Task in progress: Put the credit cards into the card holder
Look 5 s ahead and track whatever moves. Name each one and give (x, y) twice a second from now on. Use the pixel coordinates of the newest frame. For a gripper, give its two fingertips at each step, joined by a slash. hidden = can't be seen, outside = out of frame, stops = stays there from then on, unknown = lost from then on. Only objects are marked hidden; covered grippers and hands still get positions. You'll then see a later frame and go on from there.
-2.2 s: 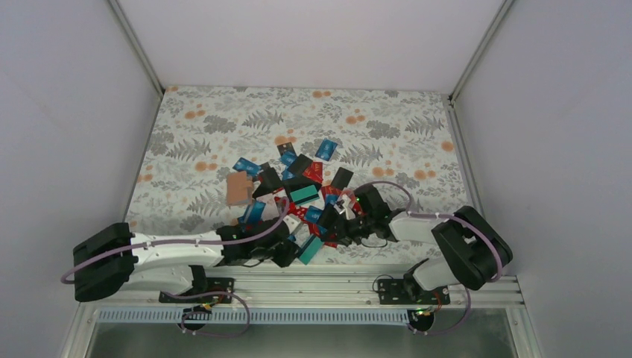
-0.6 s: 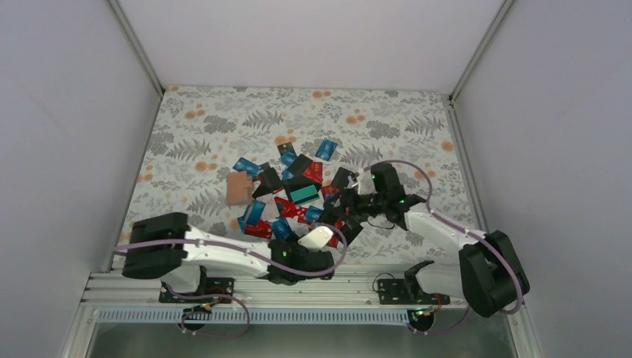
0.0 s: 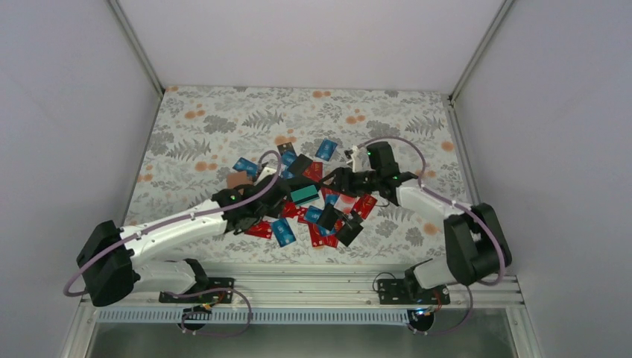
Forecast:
teal credit card: hidden (261, 156) hidden hidden hidden hidden hidden hidden hidden hidden (227, 199)
brown card holder with clear sleeves: (239, 188) (239, 188) (239, 188) (239, 188) (240, 189) (256, 198) (255, 197) (255, 195) (251, 196) (246, 196) (245, 196)
robot's left gripper: (269, 192)/(269, 193) (261, 169)/(261, 169) (222, 160)/(222, 160) (213, 180)/(213, 180) (231, 176)/(231, 175) (245, 177)/(245, 177) (240, 181)/(240, 181) (241, 180)/(241, 180) (228, 183)/(228, 182) (212, 167)/(213, 167) (225, 195)/(225, 195)
robot's right gripper: (319, 183)/(329, 187) (297, 177)/(304, 178) (273, 177)/(281, 176) (250, 184)/(259, 183) (246, 189)/(255, 188) (245, 189)/(254, 188) (239, 184)/(249, 184) (238, 181)/(248, 183) (229, 179)/(238, 181) (227, 184)/(236, 186) (227, 184)/(236, 185)

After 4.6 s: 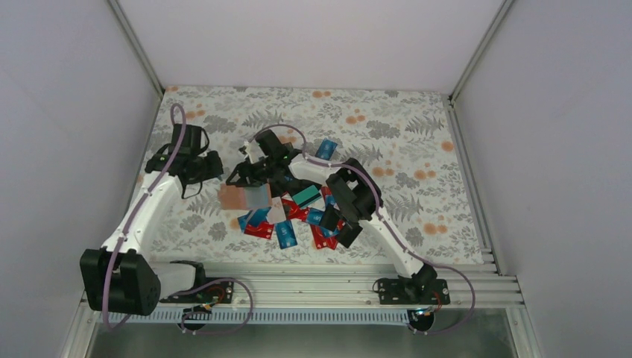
robot's left gripper: (215, 168)/(216, 168) (225, 197)/(226, 196) (226, 195)/(227, 195) (227, 195)/(227, 194) (227, 195)/(227, 194) (227, 195)/(227, 194) (227, 195)/(228, 195) (228, 195)/(228, 195) (228, 192)/(228, 192) (222, 185)/(222, 185) (234, 195)/(234, 194)
robot's right gripper: (227, 184)/(236, 186) (228, 183)/(238, 184) (244, 173)/(256, 173) (253, 186)/(265, 187) (253, 191)/(264, 192) (253, 192)/(266, 192) (253, 192)/(265, 192) (249, 192)/(261, 192) (238, 187)/(247, 187) (227, 185)/(235, 187) (224, 181)/(232, 184)

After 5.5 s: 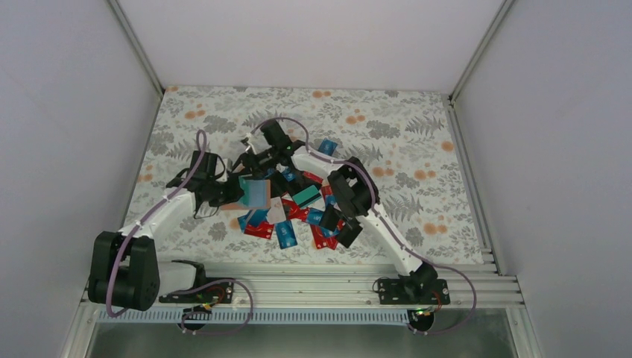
teal credit card: (241, 190) (240, 188) (241, 193) (243, 192) (245, 193) (247, 193) (249, 194) (251, 194) stops
robot's left gripper: (242, 192)/(242, 192) (240, 187)/(241, 187) (241, 194)/(241, 194) (243, 192)/(243, 192) (245, 194)/(245, 194) (249, 194)/(249, 194) (250, 195)/(250, 195) (250, 196)/(251, 196) (252, 196)/(252, 196) (255, 196)/(255, 196) (258, 195)/(258, 195)
robot's right gripper: (229, 175)/(237, 179) (253, 167)/(260, 169) (268, 183)/(276, 185) (269, 185)/(277, 188) stops

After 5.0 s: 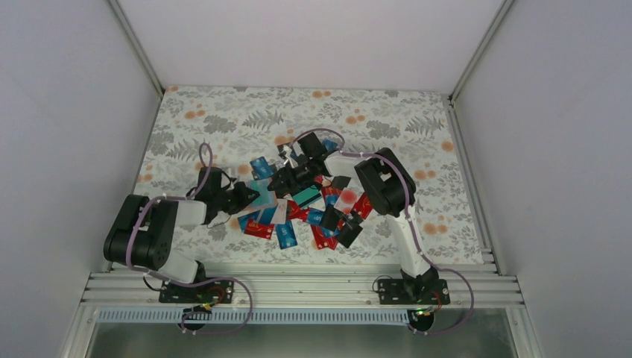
teal credit card: (256, 195) (257, 195) (256, 198) (248, 203) stops
brown card holder with clear sleeves: (251, 197) (251, 197) (249, 199) (238, 202) stops
robot's left gripper: (258, 195)/(259, 195) (256, 198)/(262, 194) (250, 199)/(266, 190) (239, 201)/(263, 190) (239, 202)/(266, 196) (236, 201)/(265, 198) (240, 199)/(250, 198) (239, 199)/(245, 198) (239, 198)/(249, 197) (241, 199)/(253, 198) (245, 200)/(248, 200)
robot's right gripper: (268, 190)/(275, 192) (268, 190)/(275, 192) (267, 188)/(274, 190) (266, 185)/(274, 186) (267, 182)/(275, 183) (267, 180)/(276, 180) (266, 186)/(273, 187) (255, 193)/(261, 194) stops

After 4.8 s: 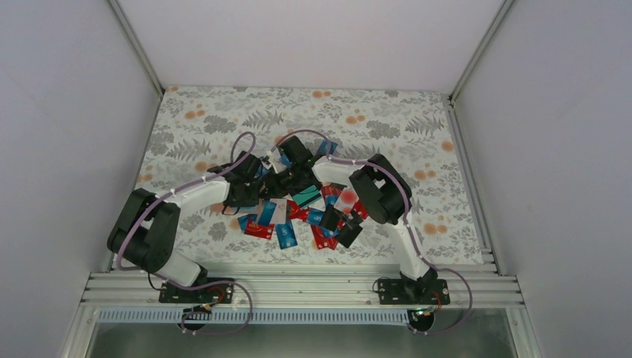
robot's left gripper: (242, 199)/(251, 199) (246, 200)/(246, 200) (248, 197)/(248, 197) (248, 196)/(249, 196) (249, 196)/(249, 196) (250, 196)/(250, 196) (250, 196)/(250, 196) (250, 196)/(251, 196) (241, 189)/(259, 188) (224, 178)/(244, 176) (215, 178)/(235, 176)
robot's right gripper: (253, 196)/(260, 197) (253, 196)/(260, 196) (251, 194)/(257, 195) (252, 193)/(258, 194) (256, 192)/(261, 193) (254, 190)/(258, 190) (255, 191)/(259, 191) (252, 189)/(255, 190) (253, 186)/(254, 186) (235, 191)/(242, 192) (212, 196)/(223, 198)

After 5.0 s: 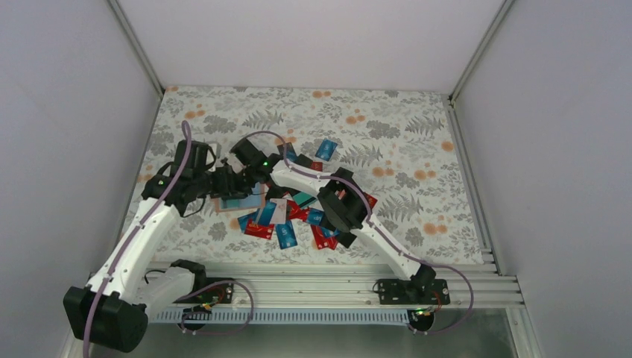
teal credit card: (235, 203) (232, 201) (231, 201) hidden hidden hidden hidden (229, 190) stops
robot's left gripper: (215, 178)/(235, 176) (216, 181)/(236, 180) (255, 183)/(269, 184) (286, 209)/(300, 211) (298, 219)/(312, 220) (304, 221)/(316, 221) (306, 222)/(318, 221) (305, 229)/(317, 225) (309, 228)/(320, 222) stops
robot's right gripper: (211, 196)/(222, 198) (209, 188)/(220, 189) (258, 186)/(271, 185) (322, 195)/(334, 197) (331, 203)/(337, 205) (334, 203)/(337, 204) stops

